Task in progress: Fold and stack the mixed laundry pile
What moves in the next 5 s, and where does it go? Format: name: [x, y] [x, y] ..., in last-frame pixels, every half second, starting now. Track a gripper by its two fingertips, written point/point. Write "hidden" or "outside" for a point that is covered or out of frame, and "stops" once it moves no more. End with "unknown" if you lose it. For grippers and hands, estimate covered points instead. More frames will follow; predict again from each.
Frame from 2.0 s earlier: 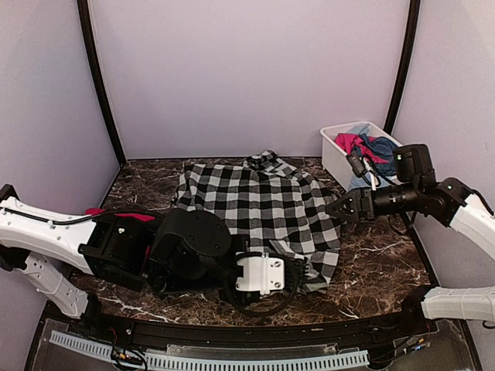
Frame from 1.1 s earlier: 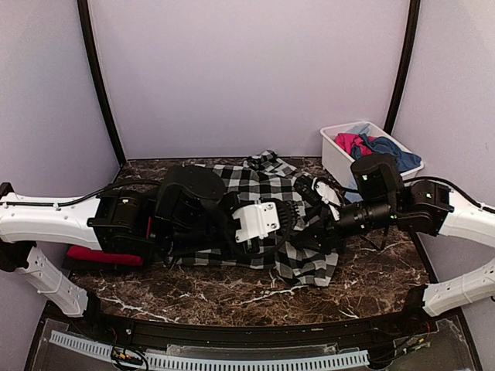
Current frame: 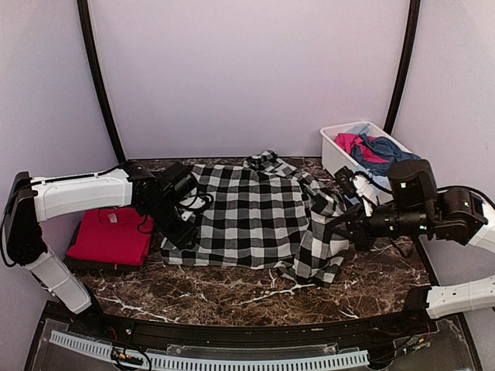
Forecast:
black and white checkered shirt: [255, 218] [255, 219] [256, 218] [259, 218] [259, 229] [256, 234] [254, 237] stops
robot's left gripper: [180, 236]/[193, 246] [179, 238]/[184, 251] [178, 250]/[181, 258] [178, 247]/[178, 247] [176, 282]/[176, 283] [187, 302]/[184, 312] [172, 194]/[187, 201] [146, 191]/[159, 186] [153, 202]/[160, 198] [158, 201]/[163, 198] [160, 205]/[167, 201]
robot's right gripper: [328, 226]/[328, 226] [327, 221]/[328, 220] [329, 218]/[330, 217] [331, 203]/[331, 203] [340, 224]/[341, 224] [344, 254]/[344, 254] [326, 244]/[326, 244] [324, 232]/[345, 226] [265, 244]/[273, 233] [198, 287]/[201, 274] [185, 303]/[186, 288]

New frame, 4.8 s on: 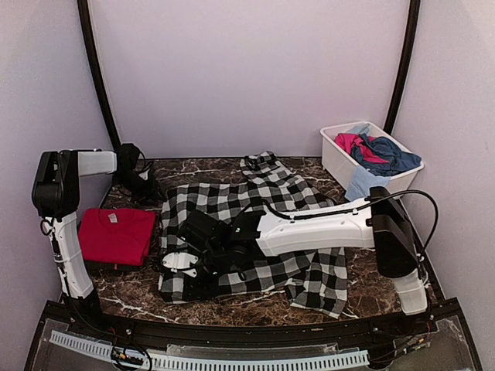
robot's left gripper: [159, 204]/[166, 200] [161, 206]/[168, 202] [162, 209]/[167, 206] [162, 210]/[167, 207] [168, 204]/[169, 204] [158, 183]/[160, 183] [149, 192]/[160, 188] [159, 188]/[168, 182] stops
robot's right gripper: [185, 301]/[186, 286] [190, 306]/[191, 291] [193, 298]/[193, 297] [196, 300]/[196, 299] [193, 293]/[193, 292] [193, 291]/[194, 290] [204, 316]/[204, 316] [197, 326]/[198, 311] [169, 301]/[173, 283] [176, 298]/[176, 297] [178, 299]/[178, 298]

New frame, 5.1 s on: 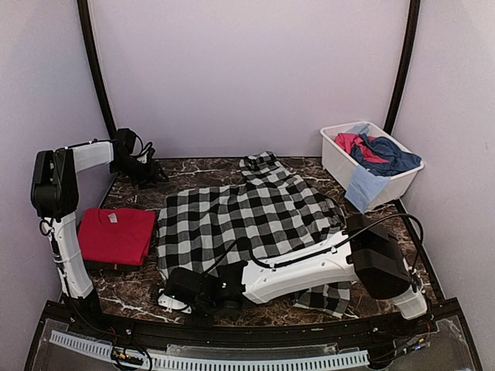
black and white checkered shirt: [250, 242] [250, 243] [249, 243] [247, 240] [243, 232] [241, 227] [241, 227] [246, 228] [255, 229] stops
robot's left gripper: [158, 186]/[168, 181] [163, 194]/[173, 189] [177, 201]/[188, 200] [176, 193]/[177, 193] [165, 168]/[182, 166] [177, 194]/[191, 194] [174, 238]/[184, 243] [179, 267]/[184, 272] [185, 264]/[194, 277] [185, 215]/[203, 217] [189, 192]/[202, 191]
robot's right gripper: [188, 309]/[188, 309] [185, 313]/[186, 312] [191, 315]/[191, 314] [183, 306]/[183, 305] [188, 283]/[199, 255] [254, 215]/[272, 205] [263, 238]/[277, 231] [272, 245]/[286, 241] [295, 248]/[310, 245] [292, 218]/[309, 216] [299, 226]/[317, 224]

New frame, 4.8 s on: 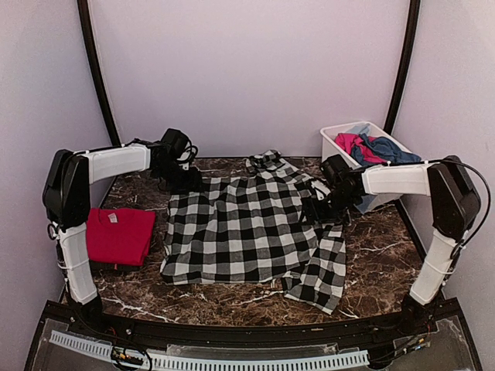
black and white checkered shirt: [257, 230] [254, 227] [245, 220] [245, 222] [244, 222] [244, 221] [245, 221] stops
robot's left gripper: [189, 193]/[205, 191] [183, 189]/[193, 187] [168, 173]/[185, 170] [154, 202]/[172, 195] [141, 233]/[158, 222] [138, 243]/[155, 230] [146, 258]/[160, 248] [150, 263]/[161, 255] [146, 272]/[159, 263] [152, 268]/[156, 265] [153, 252]/[154, 252]
robot's right gripper: [299, 223]/[318, 222] [295, 229]/[312, 228] [286, 198]/[304, 198] [304, 267]/[322, 268] [305, 295]/[319, 299] [310, 288]/[311, 288] [333, 280]/[333, 280] [337, 278]/[337, 278] [335, 279]/[336, 279] [335, 277]/[335, 277] [337, 259]/[337, 259]

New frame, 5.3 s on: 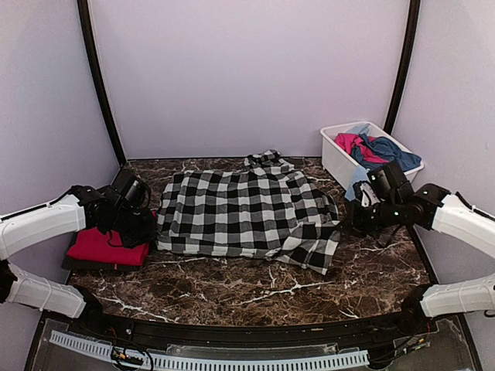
robot's left gripper: [154, 236]/[155, 235] [159, 212]/[160, 212] [161, 219]/[162, 218] [159, 222]/[169, 218] [154, 196]/[175, 188] [156, 201]/[177, 195] [156, 201]/[177, 195] [155, 201]/[177, 195] [155, 210]/[176, 204] [161, 214]/[173, 212] [162, 220]/[172, 218]
robot's right gripper: [337, 227]/[338, 227] [322, 181]/[322, 181] [311, 186]/[312, 186] [302, 183]/[302, 183] [277, 220]/[277, 220] [283, 276]/[297, 267] [319, 227]/[333, 226] [316, 240]/[328, 240] [312, 207]/[313, 207] [308, 157]/[308, 157] [302, 133]/[303, 133]

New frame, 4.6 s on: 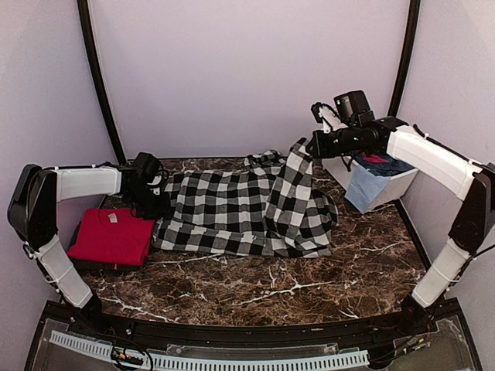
robot's left gripper: [161, 217]/[173, 215] [163, 219]/[170, 218] [165, 217]/[166, 217] [158, 206]/[158, 206] [158, 209]/[164, 207] [162, 215]/[170, 213] [158, 217]/[169, 215] [166, 216]/[166, 216] [157, 205]/[158, 205] [157, 208]/[168, 205] [164, 218]/[174, 216]
robot's right gripper: [306, 149]/[307, 149] [302, 128]/[303, 127] [295, 129]/[295, 128] [296, 113]/[297, 113] [287, 111]/[288, 110] [286, 110]/[286, 110] [287, 109]/[287, 109] [286, 110]/[287, 109] [273, 114]/[273, 113] [270, 107]/[271, 106] [270, 125]/[271, 124]

